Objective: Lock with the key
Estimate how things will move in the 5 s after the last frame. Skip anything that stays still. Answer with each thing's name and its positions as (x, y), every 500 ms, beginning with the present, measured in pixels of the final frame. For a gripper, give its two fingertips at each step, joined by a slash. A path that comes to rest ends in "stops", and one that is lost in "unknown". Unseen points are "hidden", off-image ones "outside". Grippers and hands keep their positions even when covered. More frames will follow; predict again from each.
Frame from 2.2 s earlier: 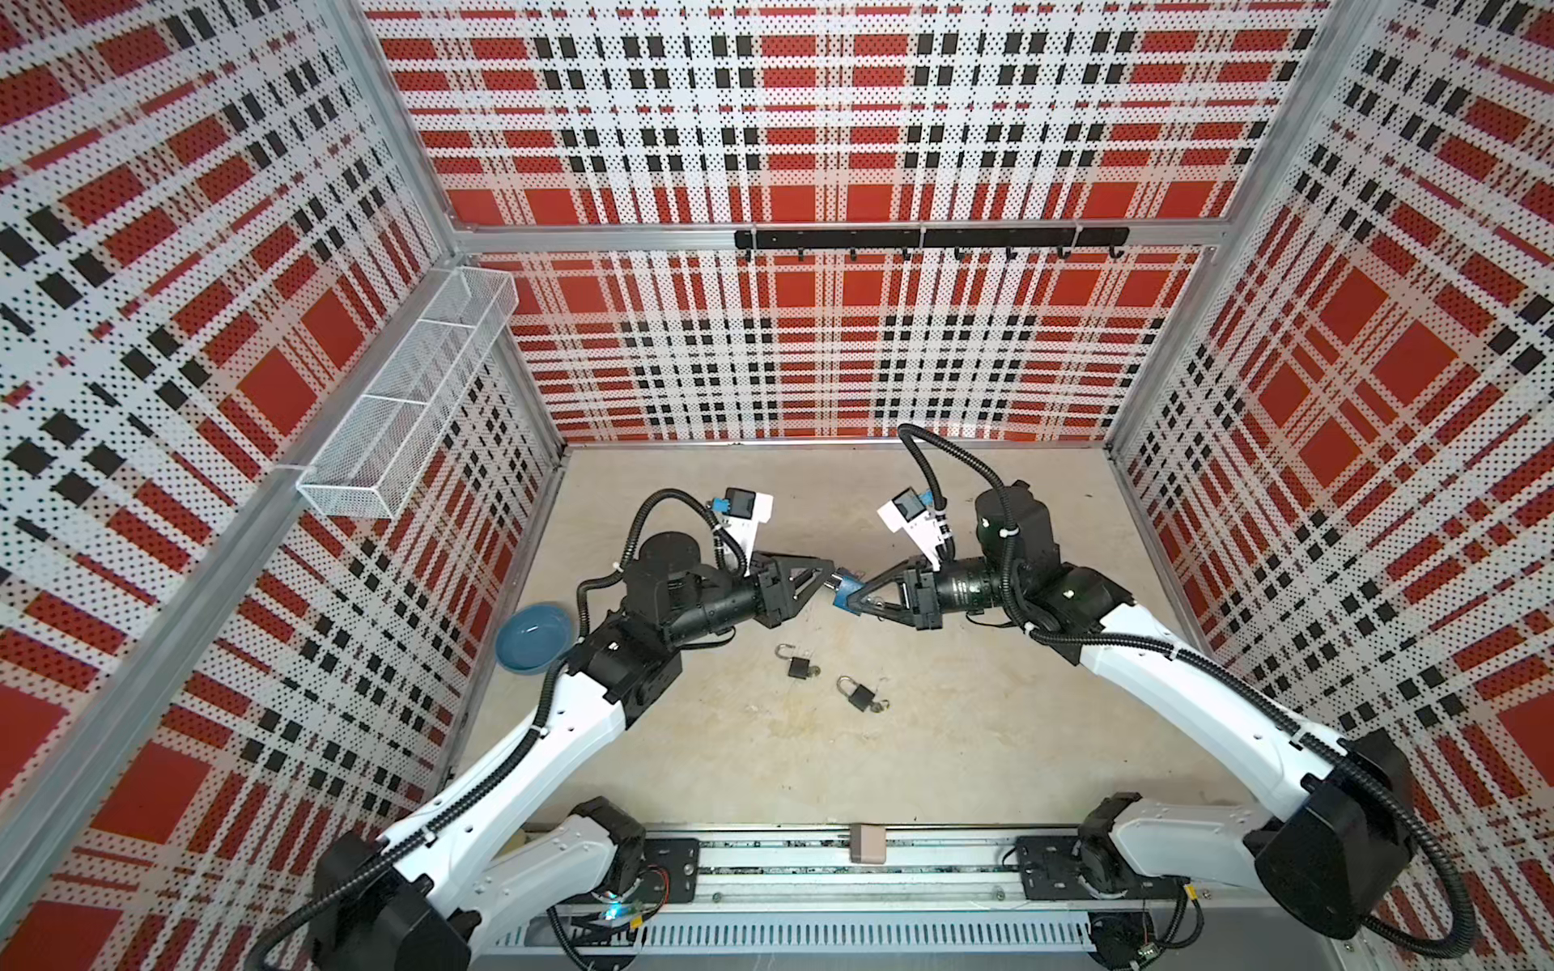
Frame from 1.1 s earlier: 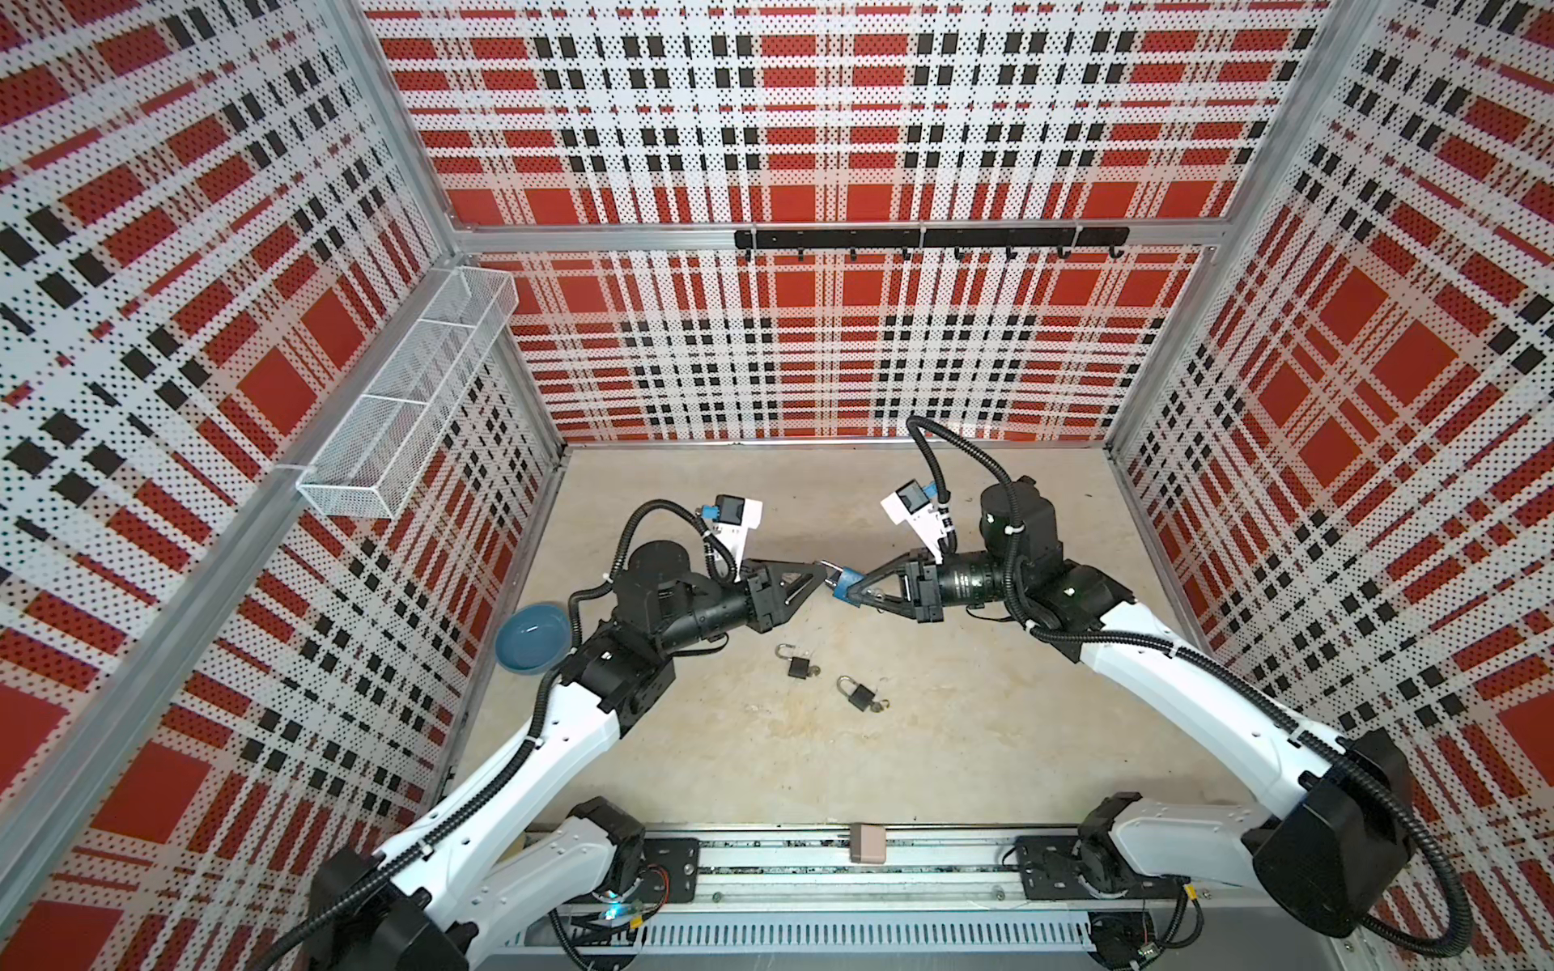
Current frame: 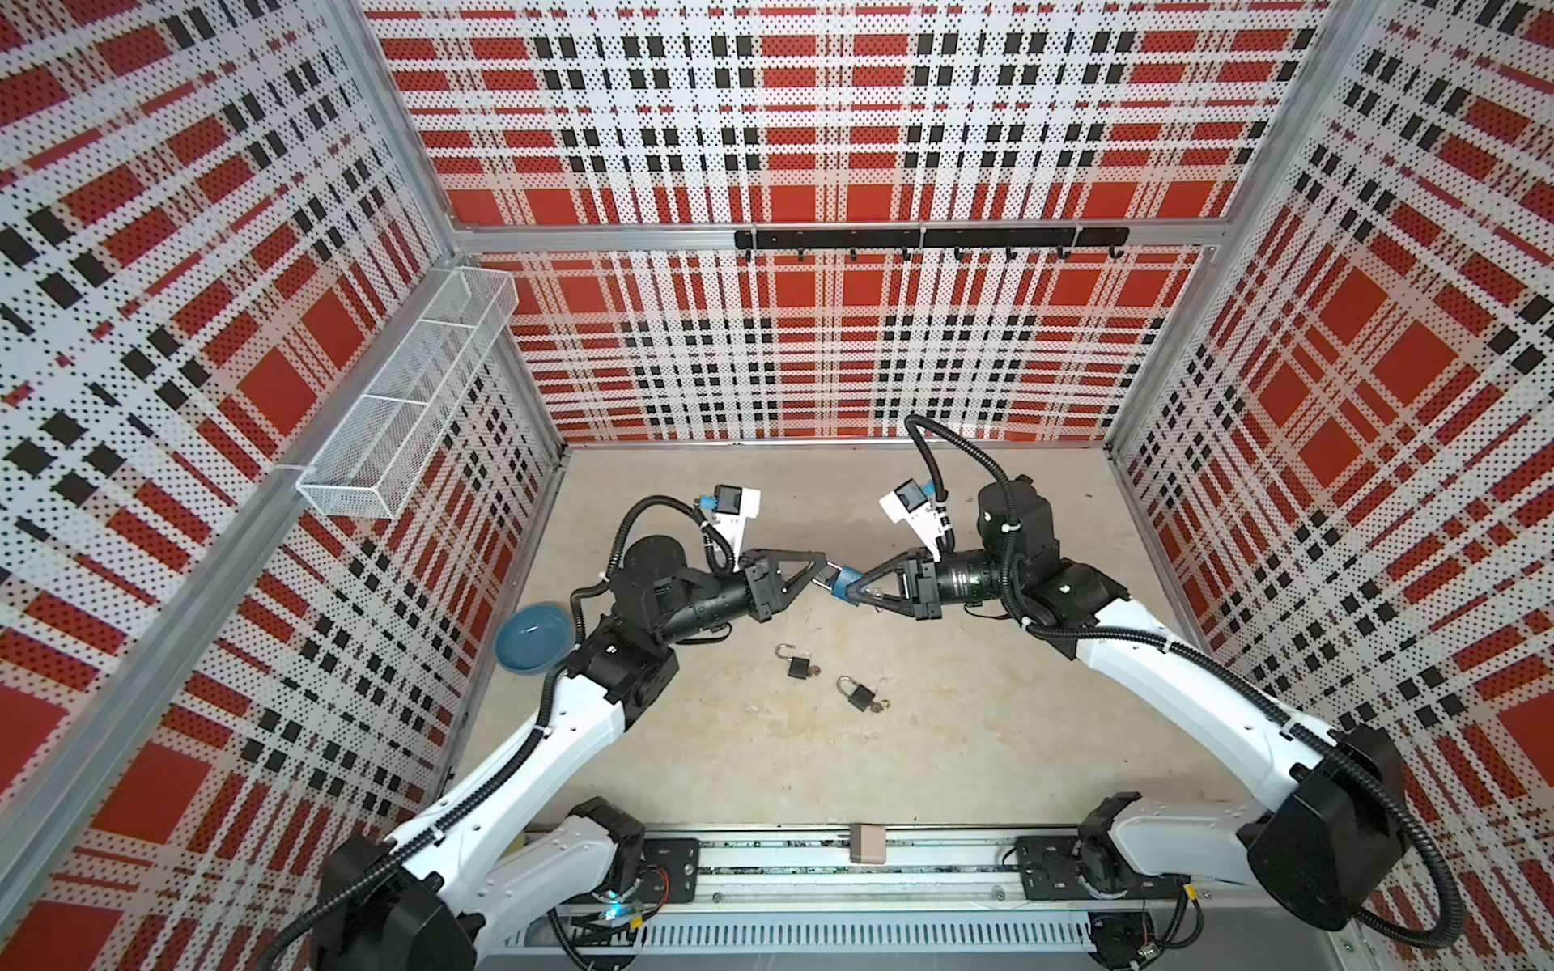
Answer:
robot's left gripper: (820, 558)/(822, 558) (820, 554)/(821, 554) (819, 551)/(821, 551) (821, 551)/(822, 551) (823, 555)/(824, 555) (825, 557)/(826, 558) (820, 564)/(822, 565) (825, 569)/(826, 570) (832, 580)/(833, 581) (825, 587)/(828, 589) (825, 596)/(827, 596)

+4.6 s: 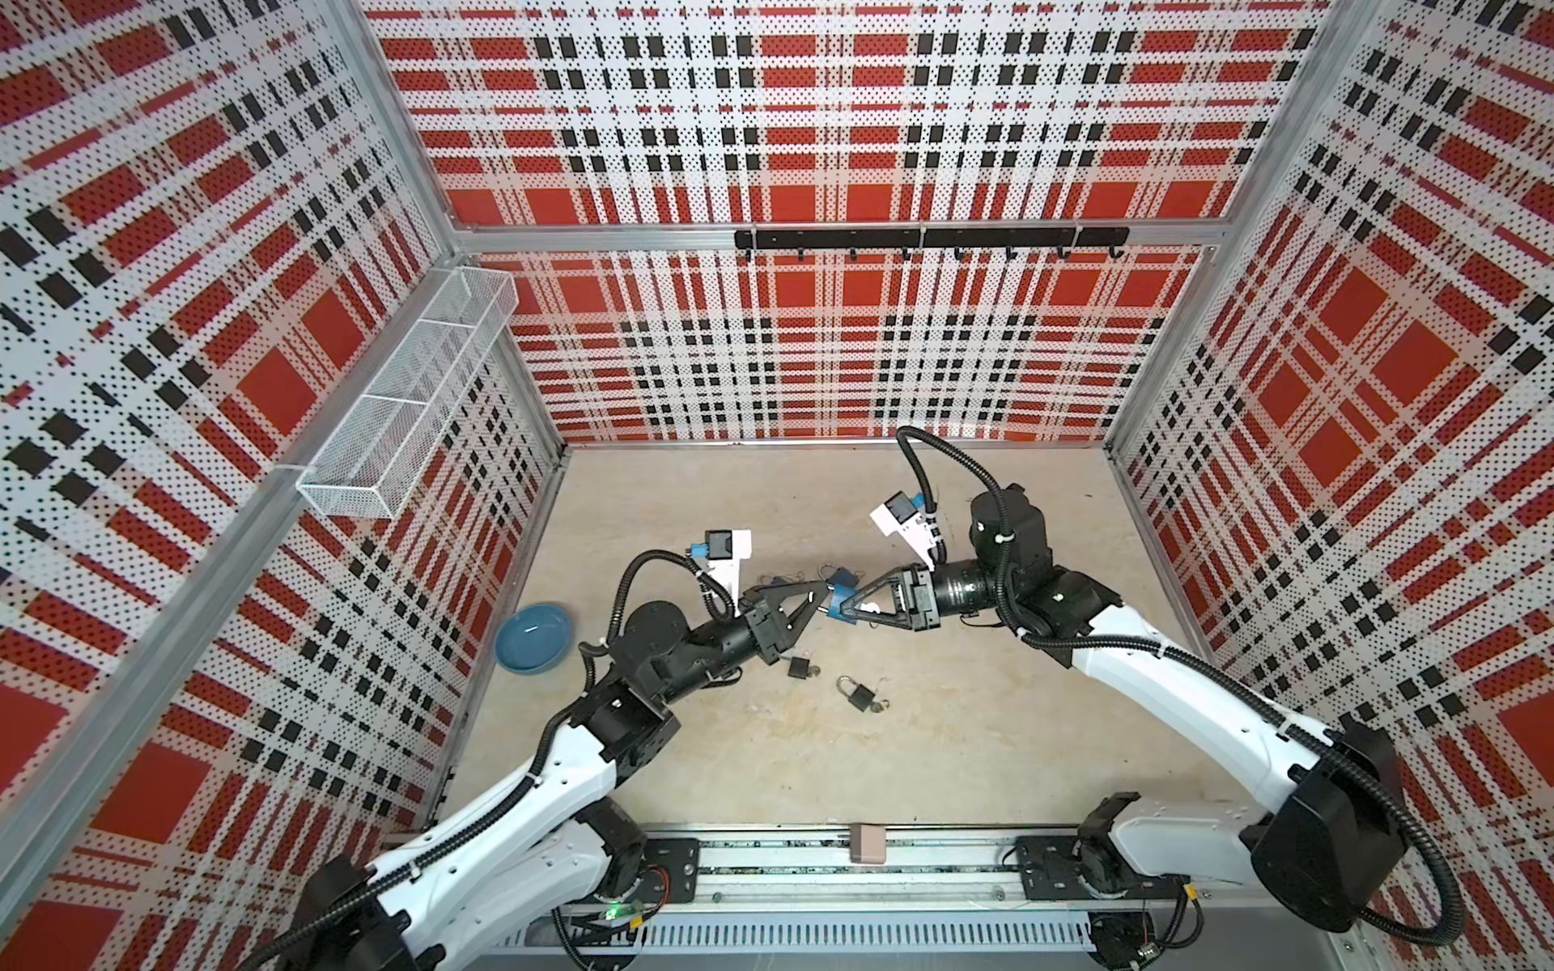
blue padlock: (838, 602) (833, 600) (821, 597) (814, 586) (813, 582) (813, 577) (813, 575) (785, 559) (793, 556) (850, 573) (906, 591)
robot's left gripper: (825, 590)/(829, 591) (824, 596)/(826, 596) (803, 591)/(805, 591) (796, 580)/(797, 580) (794, 575)/(795, 575) (792, 569)/(793, 569) (793, 566)/(794, 566) (779, 560)/(780, 560) (752, 545)/(753, 544) (860, 578)/(862, 578) (911, 583)/(913, 582)
robot's right gripper: (842, 610)/(843, 609) (840, 608)/(841, 606) (838, 598)/(842, 591) (843, 590)/(847, 583) (841, 584)/(842, 583) (840, 584)/(841, 582) (837, 583)/(837, 582) (837, 581)/(837, 581) (881, 580)/(881, 580) (977, 562)/(977, 562) (976, 573)/(977, 573)

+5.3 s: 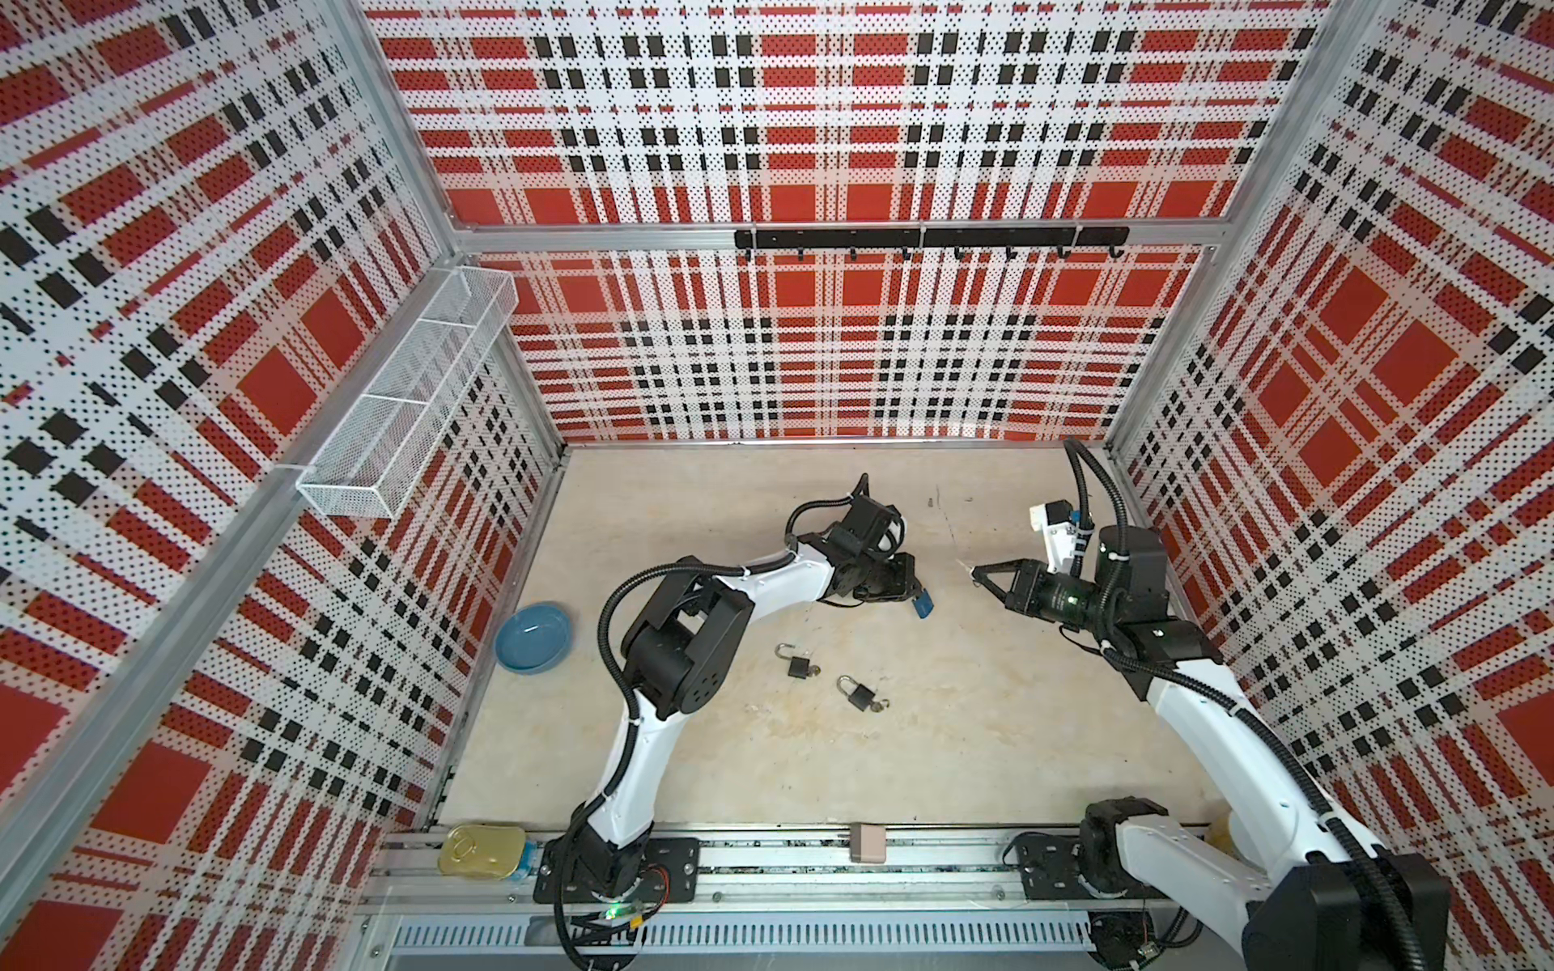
robot's left gripper: (918, 588)/(920, 588) (912, 593)/(920, 592) (899, 588)/(915, 588) (871, 556)/(888, 555) (816, 564)/(838, 563) (788, 572)/(812, 570) (784, 571)/(808, 569) (778, 570)/(803, 568) (770, 568)/(794, 565) (727, 592)/(752, 586) (694, 612)/(721, 604)
robot's right gripper: (976, 572)/(976, 572) (975, 570)/(975, 570) (978, 569)/(978, 569) (972, 584)/(972, 584) (946, 597)/(946, 597) (935, 591)/(935, 591) (930, 594)/(930, 594) (927, 593)/(931, 594) (927, 579)/(934, 580) (880, 643)/(894, 636) (859, 706)/(878, 690)

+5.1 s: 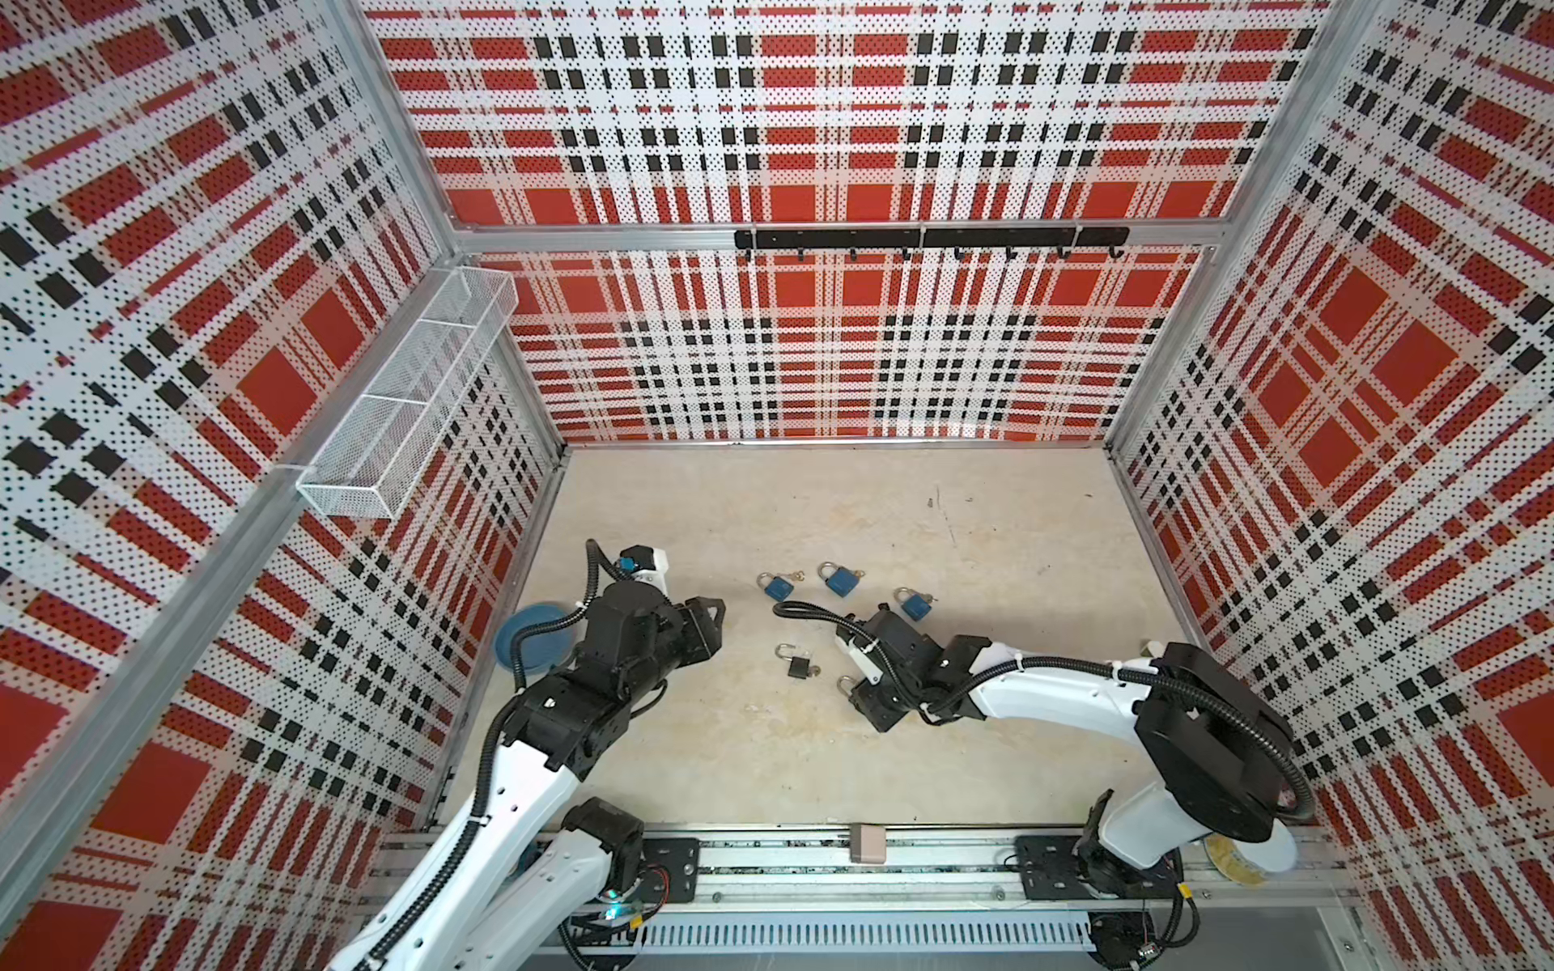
small black padlock with key: (860, 694) (860, 694) (857, 694) (854, 693) (848, 669) (844, 651) (841, 651) (838, 651) (837, 648) (836, 645) (844, 605)
robot's left gripper: (694, 614)/(721, 605) (690, 619)/(717, 610) (689, 620)/(716, 611) (686, 620)/(713, 610) (701, 623)/(724, 615) (774, 644)/(796, 642) (802, 641)/(821, 639) (815, 633)/(830, 631) (821, 633)/(831, 632) (833, 628)/(835, 628) (825, 601)/(827, 600)
robot's right gripper: (857, 704)/(876, 688) (852, 702)/(870, 686) (857, 702)/(871, 689) (855, 698)/(868, 685) (847, 676)/(860, 664) (835, 660)/(849, 649) (832, 664)/(846, 652) (831, 663)/(845, 652) (831, 663)/(845, 651) (832, 660)/(846, 649) (865, 617)/(888, 605)

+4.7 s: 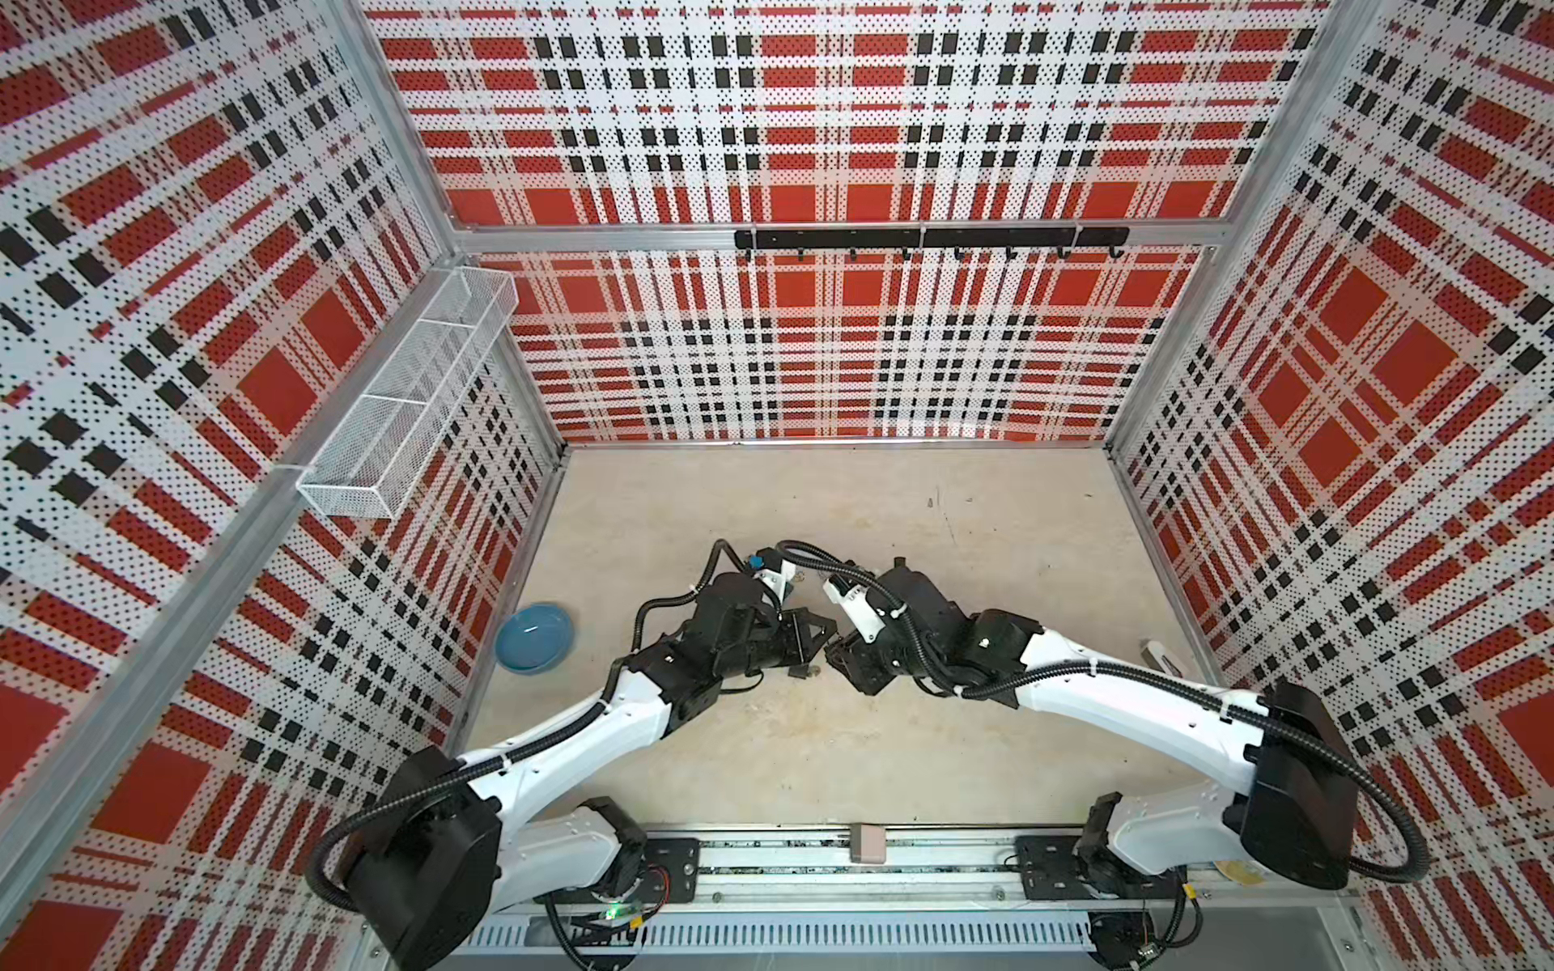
small black padlock with key: (835, 643) (851, 580) (860, 557) (868, 548) (872, 544) (871, 543) (868, 550) (862, 582) stops
robot's left gripper: (832, 626)/(834, 626) (834, 568)/(835, 568) (850, 527)/(851, 526) (853, 529)/(853, 528) (855, 531)/(855, 530) (853, 530)/(854, 529) (804, 523)/(816, 514) (818, 557)/(829, 556) (833, 577)/(841, 577) stops
robot's right gripper: (829, 657)/(850, 640) (887, 595)/(909, 583) (883, 573)/(902, 555) (871, 558)/(883, 547) (872, 552)/(879, 544) (870, 552)/(874, 548) (875, 553)/(879, 550) (872, 596)/(874, 593) stops

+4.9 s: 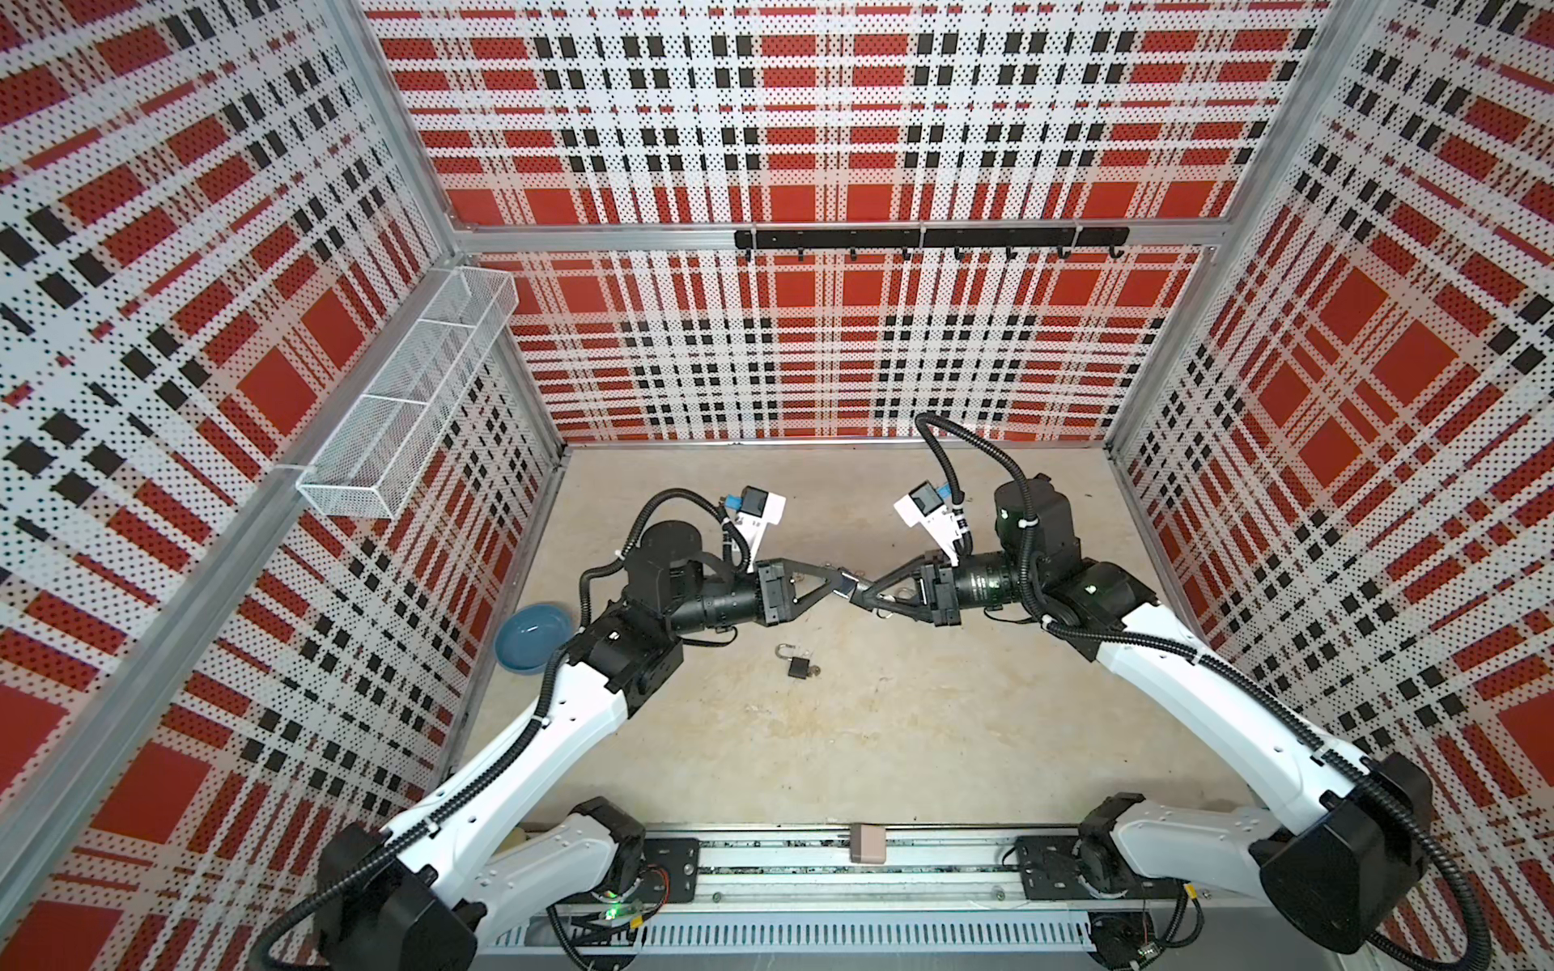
robot's left gripper: (840, 579)/(841, 579) (840, 576)/(841, 576) (847, 573)/(848, 573) (847, 577)/(848, 577) (844, 583)/(846, 583) (845, 586)/(846, 586) (846, 591)/(847, 591) (843, 592)/(846, 592) (842, 590)/(844, 590) (816, 588)/(817, 587) (806, 573)/(807, 572)

